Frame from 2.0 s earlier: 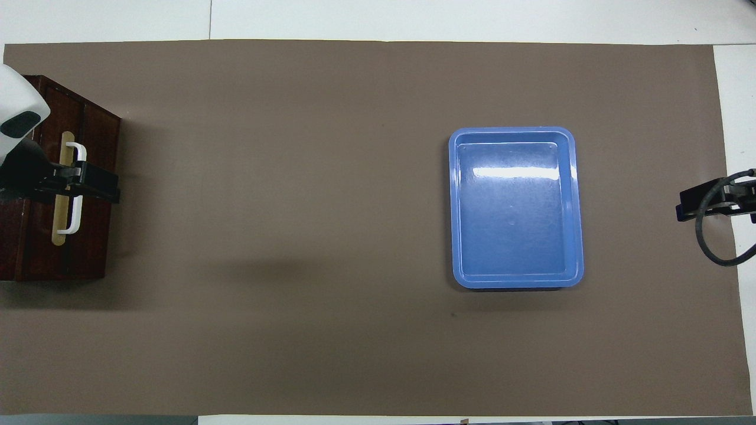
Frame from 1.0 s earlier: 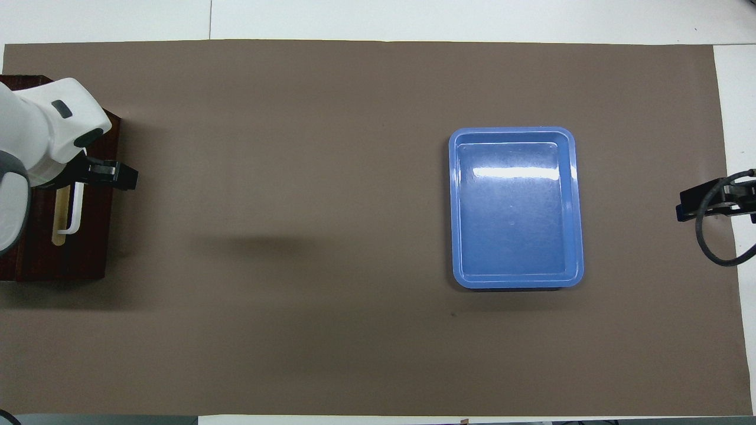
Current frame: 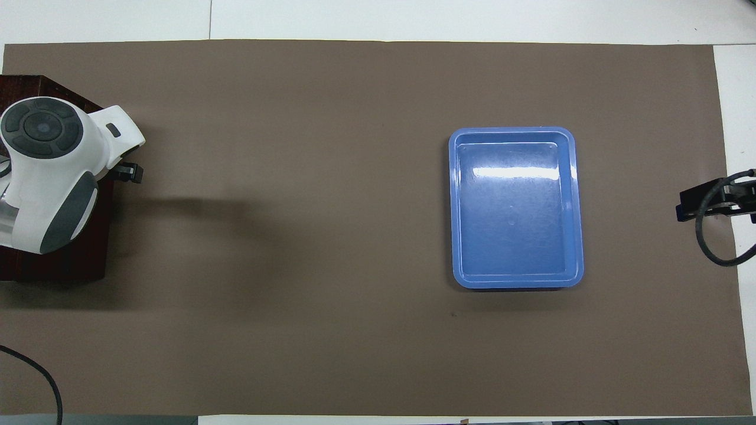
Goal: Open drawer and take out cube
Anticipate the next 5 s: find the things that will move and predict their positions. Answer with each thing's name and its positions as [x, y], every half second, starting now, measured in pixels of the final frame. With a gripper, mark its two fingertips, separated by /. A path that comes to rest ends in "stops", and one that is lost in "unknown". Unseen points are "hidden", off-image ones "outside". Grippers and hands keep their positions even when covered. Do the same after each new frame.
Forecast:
wooden drawer with white handle: [24, 182] [25, 182] [47, 182] [78, 182] [83, 182] stops
robot's left gripper: [123, 175]/[67, 165] [129, 184]/[76, 174] [159, 183]/[108, 172] [189, 186]/[140, 173] [195, 186]/[146, 174] [191, 162]/[134, 157] [99, 136]/[42, 159] [62, 141]/[34, 191] [78, 158]/[65, 208] [79, 160]/[71, 209] [87, 160]/[81, 208]

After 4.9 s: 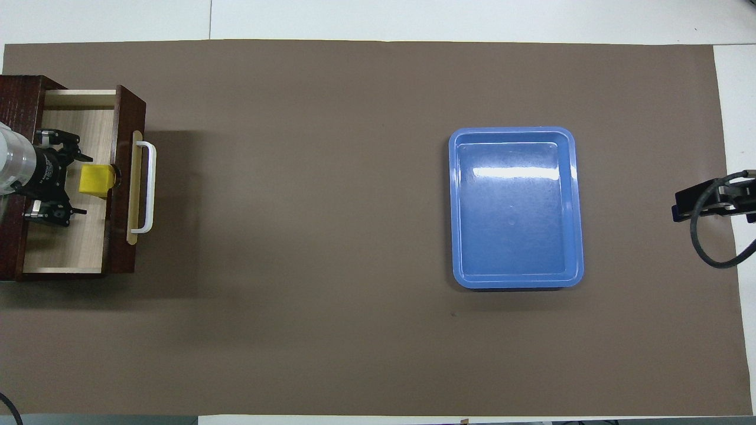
yellow cube: [97, 179] [97, 182] [91, 179] [162, 157] [277, 175] [297, 175] stops
robot's left gripper: [85, 160]/[79, 208] [90, 168]/[86, 201] [84, 166]/[81, 194] [139, 135]/[136, 167] [276, 164]/[278, 195] [282, 161]/[285, 191] stops
robot's right gripper: [749, 214]/[679, 213] [739, 214]/[670, 215] [739, 215]/[670, 215] [733, 215]/[665, 215] [683, 235]/[624, 223] [545, 251]/[507, 211] [440, 250]/[418, 204] [377, 240]/[365, 192] [346, 214]/[338, 164] [329, 203]/[322, 153] [321, 209]/[312, 160]

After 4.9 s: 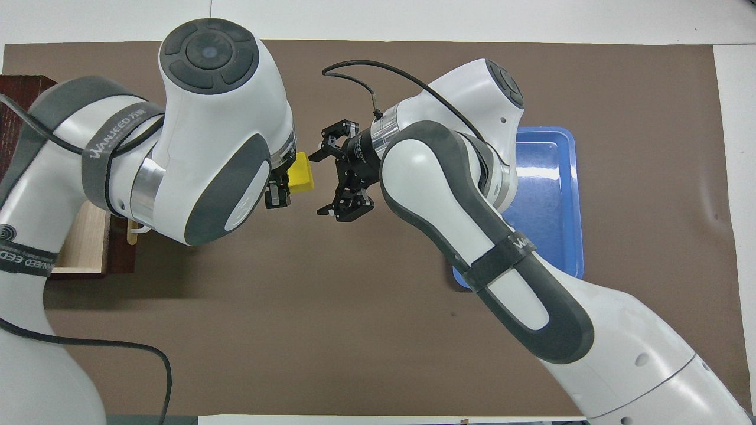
wooden drawer with white handle: [85, 182] [85, 182] [85, 182] [85, 182] [85, 182] [85, 182] [85, 182] [85, 182] [83, 182] [65, 182] [28, 182]
yellow cube: [294, 174] [292, 175] [293, 174] [296, 174] [299, 176] [302, 178] [302, 178] [323, 170] [407, 144] [497, 137] [491, 151]
robot's left gripper: [278, 159]/[282, 189] [277, 160]/[280, 190] [276, 160]/[279, 191] [279, 159]/[282, 189] [281, 161]/[285, 191] [285, 166]/[288, 196] [285, 162]/[288, 195] [263, 148]/[261, 199] [185, 146]/[174, 193] [120, 144]/[103, 190] [67, 141]/[46, 186]
robot's right gripper: [321, 210]/[313, 161] [319, 210]/[310, 161] [316, 209]/[308, 160] [312, 206]/[304, 156] [307, 211]/[298, 161] [307, 195]/[301, 166] [307, 194]/[302, 165] [311, 195]/[305, 166] [429, 150]/[423, 122] [502, 151]/[496, 126] [495, 160]/[491, 136]

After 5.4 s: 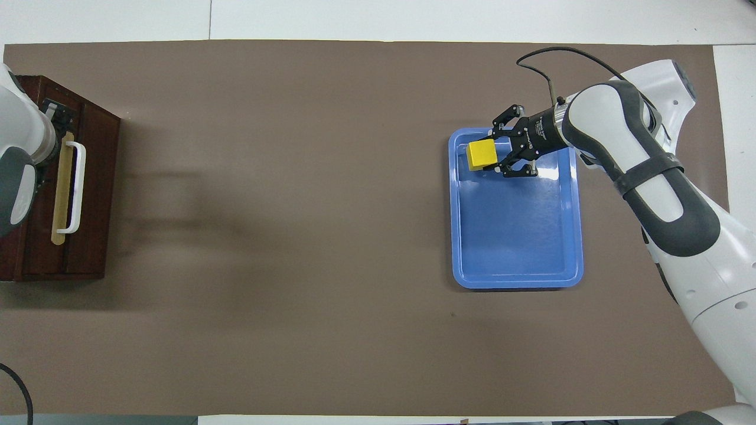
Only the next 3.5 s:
robot's left gripper: [66, 129]/[43, 175] [146, 121]/[110, 171] [142, 166]/[74, 185] [66, 163]/[3, 167] [127, 178]/[68, 175] [135, 188]/[76, 185] [138, 194]/[79, 190] [138, 196]/[78, 192]
robot's right gripper: [485, 167]/[480, 143] [482, 172]/[478, 149] [482, 175]/[478, 149] [488, 180]/[479, 140] [538, 175]/[515, 129] [641, 174]/[585, 156] [712, 204]/[645, 204] [698, 219]/[634, 219]

